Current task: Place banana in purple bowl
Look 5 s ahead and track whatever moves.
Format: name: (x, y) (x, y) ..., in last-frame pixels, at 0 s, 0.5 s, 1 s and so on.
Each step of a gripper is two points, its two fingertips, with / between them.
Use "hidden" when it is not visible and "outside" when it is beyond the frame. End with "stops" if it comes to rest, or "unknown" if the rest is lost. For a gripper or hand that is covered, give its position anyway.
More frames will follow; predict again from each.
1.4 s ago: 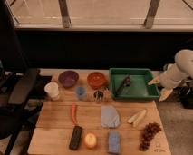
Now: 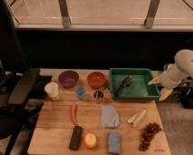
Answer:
peeled banana: (138, 118) (138, 118) (138, 118) (138, 118) (138, 118) (138, 118) (138, 118) (137, 117) (140, 111) (142, 95) (138, 82)
robot's right gripper: (158, 101)/(147, 86) (158, 101)/(147, 86) (159, 102)/(147, 88) (154, 108)/(141, 94) (152, 111)/(139, 98) (148, 115)/(134, 102) (143, 122)/(128, 110) (139, 122)/(131, 115) (139, 115)/(138, 114) (145, 98)/(144, 97) (136, 81)/(135, 80)

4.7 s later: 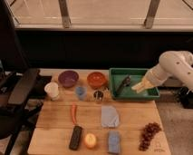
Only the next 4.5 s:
peeled banana: (142, 86) (136, 79) (128, 78) (119, 76) (103, 74) (99, 74) (95, 73) (82, 73) (73, 73) (69, 73)
robot's right gripper: (142, 88)/(141, 87) (136, 81)/(136, 80) (136, 81)/(135, 80) (125, 78)/(124, 77) (105, 76)/(104, 76) (101, 76)/(100, 76) (97, 75)/(96, 75) (85, 74)/(84, 73) (76, 74)/(75, 74) (73, 76)/(65, 74)

